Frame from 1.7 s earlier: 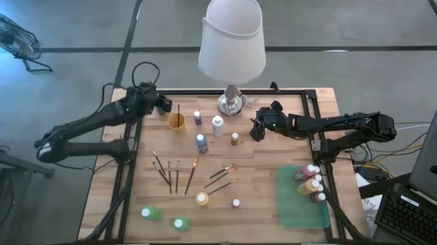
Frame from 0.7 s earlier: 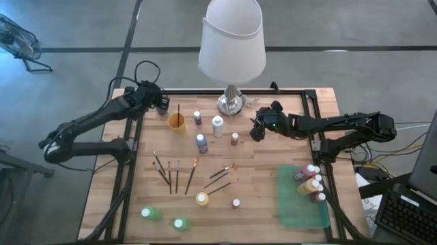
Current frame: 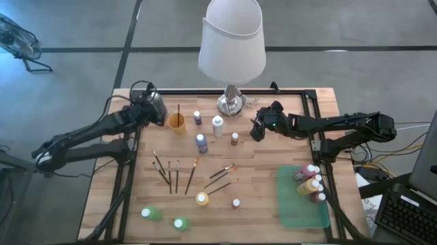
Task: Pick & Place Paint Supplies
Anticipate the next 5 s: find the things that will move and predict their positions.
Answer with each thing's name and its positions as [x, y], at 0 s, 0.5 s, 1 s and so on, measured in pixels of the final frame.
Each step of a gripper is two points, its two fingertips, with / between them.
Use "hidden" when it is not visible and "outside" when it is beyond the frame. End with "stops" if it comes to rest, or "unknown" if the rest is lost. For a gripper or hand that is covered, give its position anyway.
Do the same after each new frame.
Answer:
large gray paint bottle: [159, 105] [159, 104] [159, 103] [159, 102] [159, 100] [160, 100] [160, 100] [163, 100] [166, 102] [169, 104] [171, 103]
orange plastic cup: [177, 123] [177, 123] [177, 124] [178, 125] [178, 131] [176, 133] stops
dark-handled paintbrush: [178, 116] [178, 116] [179, 116] [178, 117] [175, 121] [173, 130] [171, 135] stops
robot's left gripper: [147, 109]/[155, 110] [148, 112]/[161, 114] [151, 104]/[164, 107] [152, 101]/[165, 103] [154, 99]/[166, 101] [154, 98]/[167, 101] [153, 98]/[165, 100] [158, 98]/[165, 99] [162, 99]/[168, 101] [164, 100]/[170, 103] [166, 97]/[172, 100]

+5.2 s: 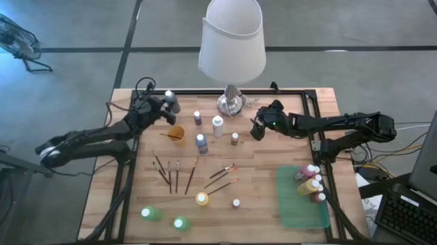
large gray paint bottle: [173, 102] [176, 101] [172, 105] [187, 116] [213, 132] [231, 139] [240, 141] [240, 140] [240, 140] [251, 144] [268, 165]
robot's left gripper: [168, 98]/[173, 101] [171, 96]/[176, 100] [167, 96]/[170, 103] [184, 117]/[184, 125] [213, 128]/[213, 137] [233, 130]/[233, 138] [239, 134]/[239, 142] [239, 133]/[239, 142] [239, 131]/[239, 143] [227, 125]/[227, 140] [225, 125]/[226, 140]
robot's right gripper: [251, 119]/[258, 110] [251, 118]/[257, 110] [242, 129]/[245, 121] [242, 150]/[240, 137] [246, 144]/[245, 129] [240, 139]/[241, 123] [237, 138]/[239, 125] [238, 135]/[238, 129] [238, 135]/[239, 129] [248, 140]/[248, 135] [265, 161]/[266, 155]

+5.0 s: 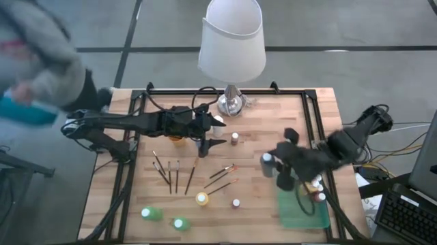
large gray paint bottle: [268, 165] [282, 185] [293, 200] [295, 199] [296, 199] [299, 200] [296, 199] [293, 197] [291, 198] [290, 199] [289, 200]
robot's right gripper: [265, 161]/[266, 155] [279, 179]/[281, 173] [295, 200]/[298, 195] [299, 203]/[302, 199] [295, 192]/[298, 188] [300, 197]/[303, 192] [295, 195]/[298, 190] [293, 191]/[295, 187] [295, 198]/[298, 193] [290, 194]/[293, 189] [288, 195]/[290, 191]

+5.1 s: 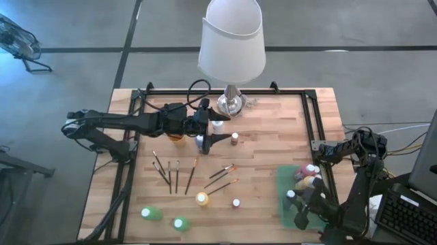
large gray paint bottle: [289, 201] [291, 203] [295, 204] [294, 203] [294, 203] [294, 203] [294, 203] [294, 203] [294, 203] [294, 203] [299, 201]
robot's right gripper: [288, 197]/[291, 193] [288, 202]/[293, 192] [292, 204]/[297, 192] [296, 199]/[299, 186] [300, 199]/[303, 189] [300, 200]/[305, 191] [298, 205]/[303, 196] [302, 207]/[307, 198] [300, 207]/[305, 197] [300, 209]/[304, 201] [301, 207]/[304, 202]

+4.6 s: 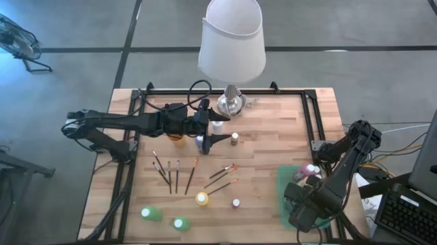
large gray paint bottle: [294, 203] [301, 200] [307, 198] stops
robot's right gripper: [300, 209]/[304, 201] [302, 208]/[305, 203] [313, 205]/[316, 201] [315, 203]/[318, 198] [316, 198]/[319, 194] [316, 196]/[320, 190] [315, 196]/[320, 189] [310, 191]/[314, 184] [289, 161]/[291, 155] [287, 145]/[288, 142] [285, 132]/[285, 132]

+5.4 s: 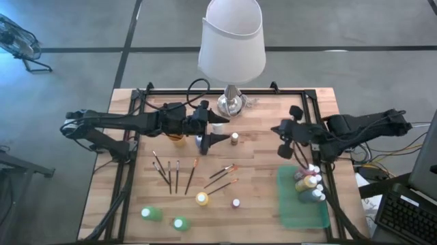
robot's left gripper: [229, 121]/[230, 136] [226, 124]/[227, 138] [208, 115]/[211, 128] [191, 109]/[195, 123] [185, 108]/[190, 122] stops
robot's right gripper: [271, 130]/[271, 130] [270, 121]/[271, 120] [258, 133]/[258, 133] [244, 155]/[243, 150] [238, 163]/[236, 156] [235, 164]/[234, 160] [234, 168]/[233, 163] [234, 167]/[234, 163] [235, 166]/[234, 162] [235, 169]/[234, 162] [236, 170]/[234, 162]

